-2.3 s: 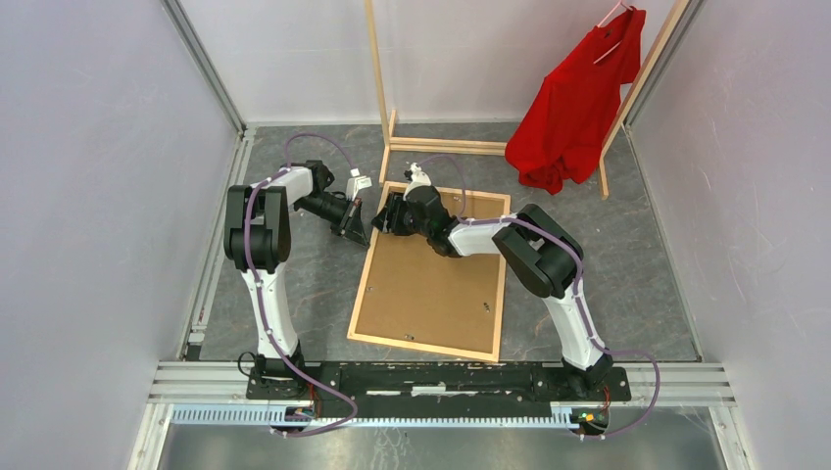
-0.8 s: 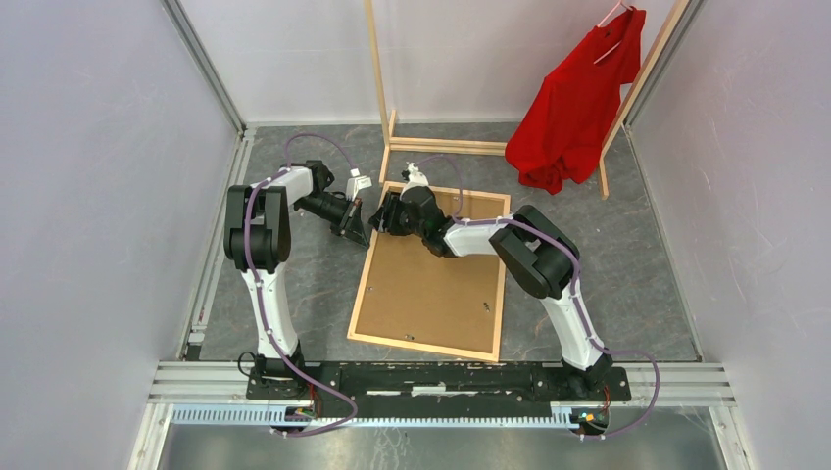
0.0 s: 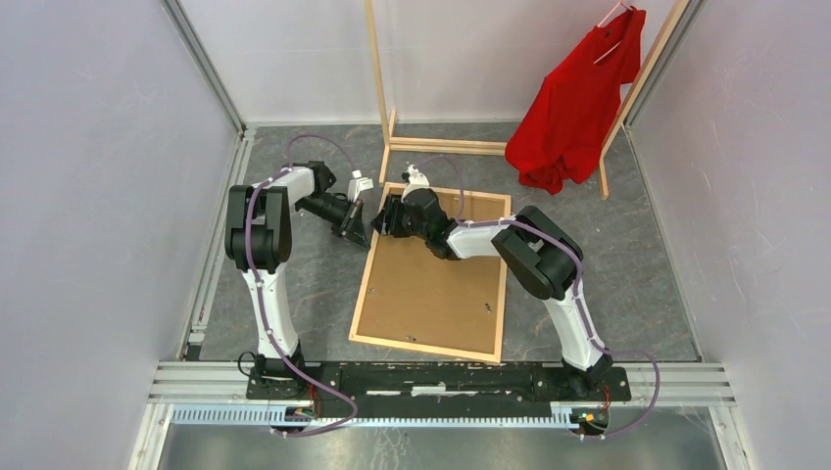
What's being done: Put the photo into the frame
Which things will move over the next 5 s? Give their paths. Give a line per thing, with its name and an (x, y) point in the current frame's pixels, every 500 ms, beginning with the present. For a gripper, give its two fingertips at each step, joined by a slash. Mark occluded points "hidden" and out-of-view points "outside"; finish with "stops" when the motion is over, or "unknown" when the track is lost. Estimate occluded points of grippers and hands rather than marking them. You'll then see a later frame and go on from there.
wooden picture frame: (436, 269) (435, 269) (436, 269) (445, 269) (462, 261) (447, 265) (431, 275) stops
robot's left gripper: (370, 248)/(370, 248) (370, 248)/(370, 248) (365, 261)/(365, 261) (370, 295)/(370, 295) (394, 315)/(394, 315) (403, 330)/(408, 345) (374, 229)/(384, 250) (311, 218)/(329, 227) (329, 240)/(342, 247) (327, 271)/(338, 280) (332, 294)/(337, 302)
robot's right gripper: (374, 222)/(388, 221) (372, 221)/(386, 220) (412, 209)/(442, 211) (502, 230)/(533, 241) (475, 198)/(505, 204) (434, 195)/(463, 194) (432, 200)/(464, 195) (489, 261)/(523, 260) (497, 296)/(530, 298) (487, 280)/(519, 281) (486, 250)/(519, 251)

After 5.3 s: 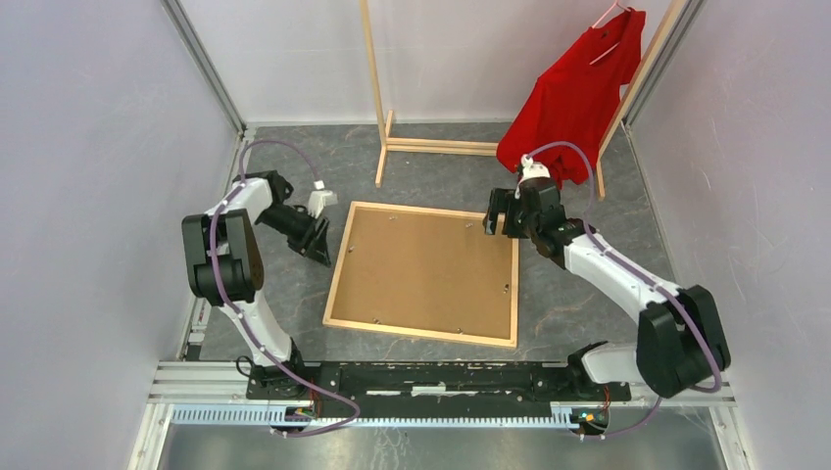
robot's left gripper: (323, 260)/(331, 266) (339, 257)/(340, 257) stops
robot's right gripper: (484, 222)/(516, 223) (402, 251)/(426, 245) (348, 254)/(365, 250) (342, 257)/(359, 253) (339, 254)/(357, 251) (338, 251)/(356, 248) (336, 247)/(353, 245) (342, 247)/(361, 244) (344, 238)/(362, 234) (336, 246)/(355, 241) (334, 246)/(352, 241)

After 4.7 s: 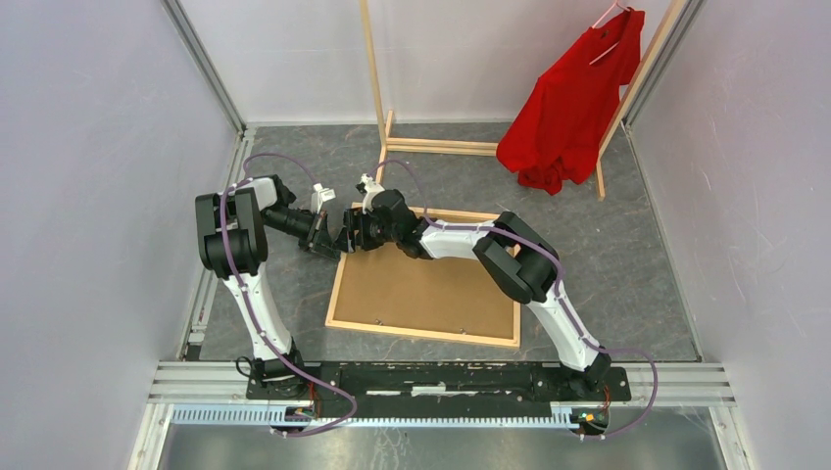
robot's left gripper: (340, 259)/(340, 259) (340, 259)/(340, 259) (339, 253)/(339, 253) (339, 255)/(339, 255) (339, 257)/(339, 257) (339, 259)/(339, 259) (338, 271)/(338, 271) (336, 279)/(336, 279) (341, 292)/(341, 292) (350, 317)/(353, 323) (343, 263)/(349, 273)
robot's right gripper: (334, 247)/(352, 241) (338, 242)/(357, 236) (390, 207)/(413, 203) (381, 222)/(402, 217) (375, 220)/(396, 217) (374, 217)/(395, 215) (401, 220)/(428, 217) (499, 238)/(533, 244) (486, 234)/(518, 240) (458, 194)/(489, 194) (453, 216)/(486, 211)

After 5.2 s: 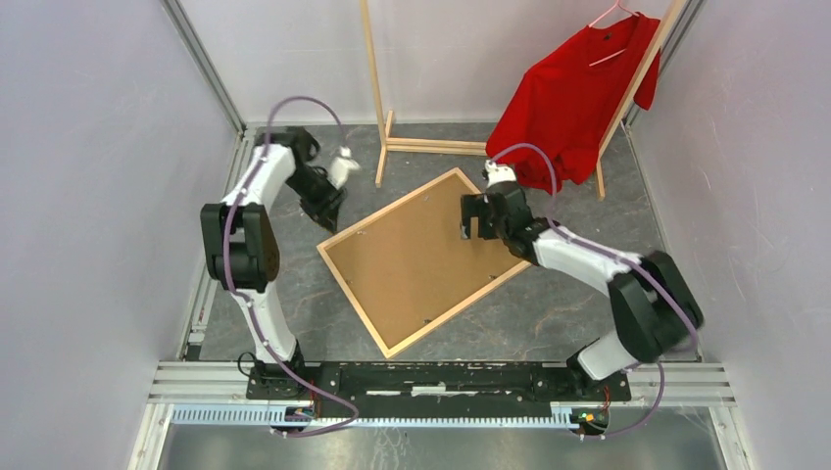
wooden picture frame: (423, 258) (426, 260) (435, 265) (444, 271) stops
robot's left gripper: (329, 225)/(336, 233) (332, 227)/(339, 230) (344, 258)/(348, 261) (343, 272)/(348, 275) (353, 271)/(356, 273) stops
robot's right gripper: (463, 224)/(496, 220) (478, 284)/(509, 283) (484, 282)/(514, 285) (491, 254)/(524, 255) (403, 274)/(428, 267) (369, 268)/(386, 259) (360, 280)/(380, 272) (359, 280)/(379, 273) (360, 274)/(380, 269) stops

